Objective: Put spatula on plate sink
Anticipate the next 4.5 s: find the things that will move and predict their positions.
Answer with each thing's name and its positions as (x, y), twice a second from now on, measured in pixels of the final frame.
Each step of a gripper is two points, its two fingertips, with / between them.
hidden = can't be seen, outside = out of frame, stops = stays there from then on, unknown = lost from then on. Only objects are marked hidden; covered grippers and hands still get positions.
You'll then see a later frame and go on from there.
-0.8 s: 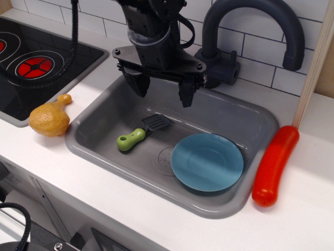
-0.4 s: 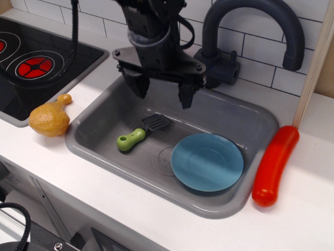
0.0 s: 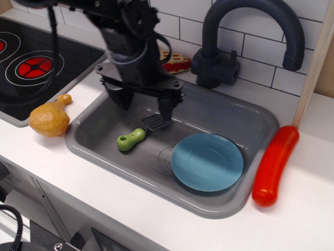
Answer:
green-handled spatula: (143, 132) (143, 132) (143, 132) (142, 133) (139, 133) (132, 112) (166, 116) (199, 144) (207, 157) (208, 161)
black robot gripper: (125, 110)/(166, 120) (117, 127)/(157, 137) (108, 144)/(147, 153) (110, 152)/(145, 159) (121, 151)/(142, 155) (114, 133)/(136, 137) (146, 136)/(170, 141) (177, 163)/(201, 170) (178, 157)/(219, 167) (162, 128)/(211, 137)

